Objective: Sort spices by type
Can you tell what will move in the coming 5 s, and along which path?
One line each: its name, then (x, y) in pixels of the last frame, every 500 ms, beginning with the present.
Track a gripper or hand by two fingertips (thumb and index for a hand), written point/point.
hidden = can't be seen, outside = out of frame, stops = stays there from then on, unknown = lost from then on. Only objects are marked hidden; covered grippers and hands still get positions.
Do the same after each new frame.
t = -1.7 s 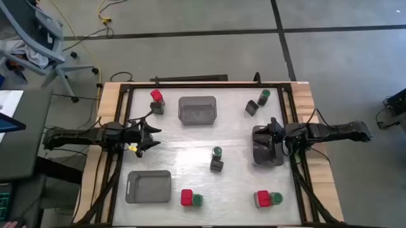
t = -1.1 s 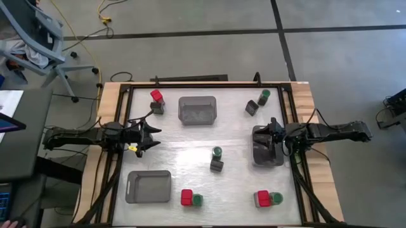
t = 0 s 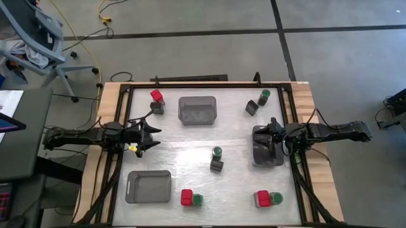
robot's right gripper: (253, 140)/(254, 132) (253, 140)/(254, 132) (253, 140)/(254, 132) (253, 140)/(254, 132) (253, 140)/(254, 132) (253, 140)/(254, 132) (252, 139)/(254, 131) (252, 137)/(253, 130) (251, 135)/(255, 124) (252, 137)/(253, 125) (245, 144)/(246, 130)

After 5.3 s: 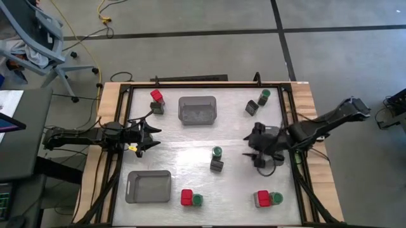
black-lidded spice jar: (216, 166) (216, 166) (216, 166) (216, 166) (216, 166) (216, 166) (216, 166) (216, 166) (213, 168) (211, 141) (211, 100)
robot's right gripper: (242, 155)/(243, 141) (236, 170)/(238, 156) (223, 171)/(227, 158) (218, 172)/(221, 159) (217, 172)/(220, 159) (216, 174)/(218, 161) (213, 171)/(215, 160) (213, 169)/(214, 163) (210, 171)/(211, 165) (209, 141)/(209, 134) (209, 104)/(209, 98)

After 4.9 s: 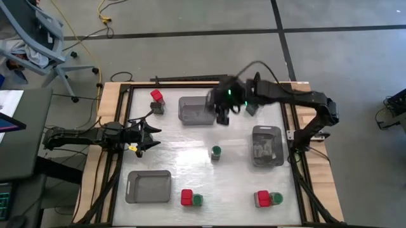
robot's right gripper: (208, 109)/(209, 102) (209, 98)/(209, 92) (208, 99)/(209, 93) (209, 99)/(209, 92) (209, 99)/(209, 93) (204, 102)/(204, 96) (202, 107)/(202, 102) stops

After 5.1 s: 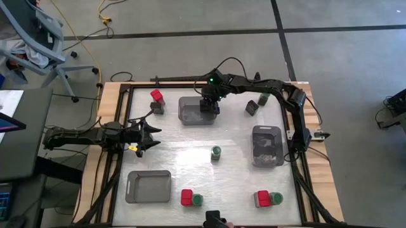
robot's left gripper: (161, 132)/(160, 142) (161, 132)/(160, 142) (161, 132)/(160, 142) (161, 132)/(160, 142) (161, 132)/(160, 142) (161, 132)/(160, 142) (161, 131)/(161, 141) (161, 131)/(161, 141) (161, 129)/(161, 139) (159, 122)/(162, 131) (162, 122)/(165, 131)
robot's right gripper: (203, 107)/(202, 101) (203, 107)/(202, 101) (201, 106)/(201, 98) (202, 100)/(203, 92) (208, 105)/(211, 100) (218, 126)/(222, 122) (228, 154)/(232, 150) (234, 157)/(239, 154) (232, 158)/(236, 155) (237, 152)/(241, 148) (246, 142)/(250, 139)

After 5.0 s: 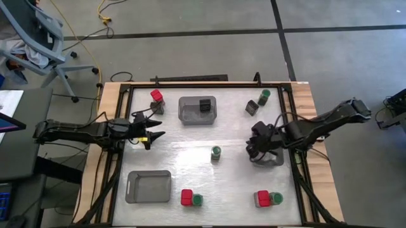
human hand: outside outside outside outside outside outside (129, 227)/(128, 220) (131, 227)/(131, 214) (132, 225)/(138, 208) stops
robot's left gripper: (162, 122)/(165, 131) (162, 121)/(165, 131) (162, 121)/(166, 130) (154, 104)/(161, 111) (150, 95)/(159, 103) (162, 89)/(161, 102) (158, 90)/(152, 101) (157, 90)/(151, 98) (161, 89)/(154, 97) stops

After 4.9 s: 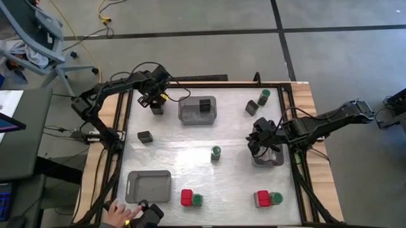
red-lidded spice jar: (158, 98) (158, 98) (157, 98) (156, 109) (159, 125) (161, 157) hidden hidden hidden hidden hidden
black-lidded spice jar with green label: (157, 108) (157, 108) (157, 110) (155, 119) stops
human hand: (133, 223)/(141, 206) (132, 224)/(137, 208) (129, 227)/(126, 222) outside outside outside outside outside outside outside outside
robot's left gripper: (162, 92)/(155, 99) (159, 92)/(154, 97) (157, 91)/(152, 97) (147, 100)/(146, 109) (151, 117)/(153, 126) (150, 149)/(152, 159) (139, 169)/(141, 179) (141, 173)/(142, 183) (143, 176)/(144, 186) stops

